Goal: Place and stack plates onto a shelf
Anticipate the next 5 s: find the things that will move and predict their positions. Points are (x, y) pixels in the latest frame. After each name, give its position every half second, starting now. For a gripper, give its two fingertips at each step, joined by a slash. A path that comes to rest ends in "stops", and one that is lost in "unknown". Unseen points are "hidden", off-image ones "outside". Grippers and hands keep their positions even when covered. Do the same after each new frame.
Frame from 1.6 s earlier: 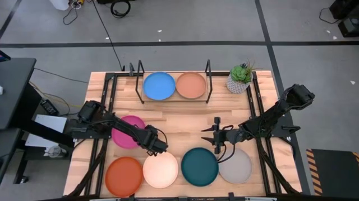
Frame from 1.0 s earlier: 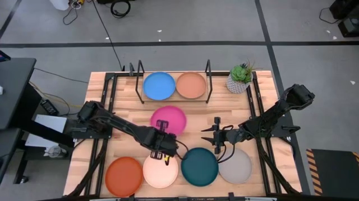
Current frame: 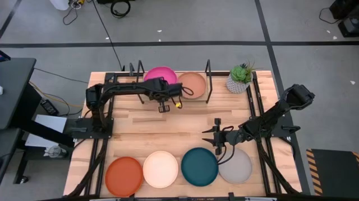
red-orange plate: (124, 176) (124, 176) (124, 176) (124, 176) (124, 176) (124, 176) (124, 176) (121, 176) (118, 175) (119, 172) (126, 156)
robot's left gripper: (163, 96)/(163, 96) (164, 97)/(165, 98) (167, 92)/(168, 97) (169, 133)/(170, 138) (160, 163)/(161, 169) (141, 170)/(146, 172) (141, 175)/(146, 176) (136, 172)/(140, 174) (136, 173)/(140, 175) (135, 174)/(138, 175) (139, 170)/(139, 171)
robot's right gripper: (202, 139)/(202, 133) (202, 139)/(202, 134) (202, 140)/(202, 134) (202, 139)/(202, 133) (199, 135)/(199, 129) (195, 131)/(194, 125) stops

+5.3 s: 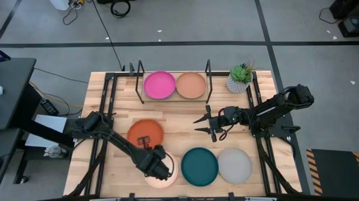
red-orange plate: (145, 136) (167, 107) (163, 86) (161, 82) stops
cream plate: (160, 169) (160, 169) (160, 169) (160, 169) (160, 169) (160, 169) (160, 169) (160, 169) (160, 169) (158, 165) (159, 141)
robot's left gripper: (148, 153)/(148, 154) (160, 123)/(160, 123) (163, 101)/(163, 101) (161, 95)/(161, 97) (171, 88)/(172, 93) (169, 87)/(170, 90) (178, 121)/(178, 124) (166, 159)/(166, 164) (148, 176)/(147, 182) (149, 180)/(147, 186) (157, 167)/(157, 167)
robot's right gripper: (194, 129)/(193, 124) (196, 134)/(195, 128) (199, 136)/(198, 130) (200, 138)/(200, 132) (200, 138)/(199, 132) (200, 139)/(200, 133) (201, 139)/(200, 133) (200, 138)/(199, 132) (198, 134)/(198, 128) stops

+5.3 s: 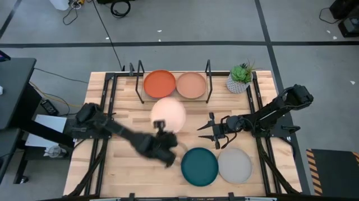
cream plate: (168, 115) (187, 91) (193, 83) stops
dark teal plate: (200, 166) (200, 166) (200, 166) (200, 166) (200, 166) (200, 166) (200, 166) (199, 164) (193, 152) (186, 137) (174, 111)
robot's left gripper: (171, 135)/(171, 135) (187, 108)/(187, 108) (191, 97)/(191, 98) (189, 97)/(189, 99) (190, 101)/(190, 105) (183, 136)/(181, 140) (182, 159)/(179, 162) (185, 166)/(182, 169) (185, 168)/(183, 169) (173, 147)/(173, 147) (165, 113)/(165, 113)
robot's right gripper: (198, 137)/(197, 131) (201, 141)/(200, 135) (205, 145)/(204, 139) (206, 147)/(206, 141) (206, 147)/(206, 141) (206, 145)/(206, 139) (205, 142)/(205, 136) (205, 141)/(205, 136) (205, 141)/(205, 136) (205, 140)/(205, 135) (205, 137)/(206, 131)

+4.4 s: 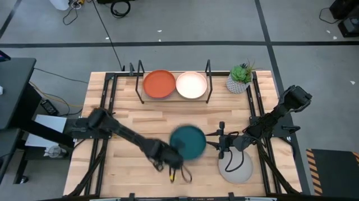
dark teal plate: (188, 142) (176, 117) (165, 91) (159, 82) stops
light grey plate: (235, 166) (235, 166) (235, 166) (235, 166) (235, 166) (235, 166) (235, 166) (235, 166) (235, 166) (228, 162) (214, 155)
robot's left gripper: (177, 156)/(177, 156) (166, 118)/(166, 118) (164, 102)/(164, 102) (164, 93)/(165, 94) (164, 89)/(166, 94) (183, 114)/(184, 118) (182, 135)/(182, 140) (176, 126)/(175, 130) (171, 125)/(171, 129) (172, 131)/(171, 135) (174, 135)/(172, 140)
robot's right gripper: (205, 141)/(205, 136) (205, 137)/(206, 131) (205, 138)/(206, 133) (205, 139)/(206, 133) (205, 139)/(206, 133) (207, 143)/(207, 137) (203, 148)/(203, 144) (212, 152)/(211, 146) (227, 152)/(225, 145) (228, 149)/(227, 148) (217, 138)/(217, 138)

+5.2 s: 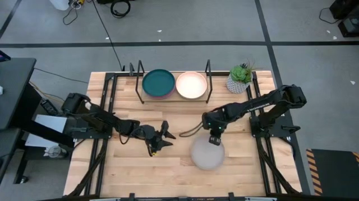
light grey plate: (208, 152) (202, 148) (201, 145) (199, 142) (196, 131) (190, 100) (191, 92) (192, 86) stops
robot's left gripper: (176, 139)/(173, 144) (182, 140)/(180, 143) (187, 141)/(184, 142) (186, 144)/(185, 145) (186, 136)/(186, 137) (183, 109)/(183, 110) (185, 93)/(184, 94) (187, 93)/(186, 97) (191, 92)/(190, 99) (187, 91)/(187, 97) (185, 97)/(185, 101)
robot's right gripper: (213, 138)/(213, 137) (207, 134)/(207, 134) (204, 134)/(204, 134) (201, 132)/(201, 132) (200, 119)/(201, 116) (210, 114)/(211, 111) (210, 123)/(211, 120) (210, 124)/(211, 120) stops

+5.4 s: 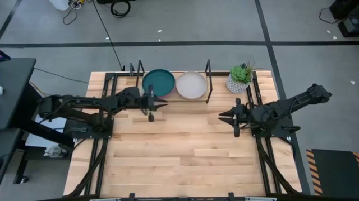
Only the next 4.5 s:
robot's left gripper: (169, 102)/(169, 104) (153, 100)/(154, 102) (143, 98)/(143, 99) (140, 100)/(140, 100) (134, 96)/(134, 97) stops
robot's right gripper: (218, 118)/(218, 115) (223, 114)/(223, 111) stops

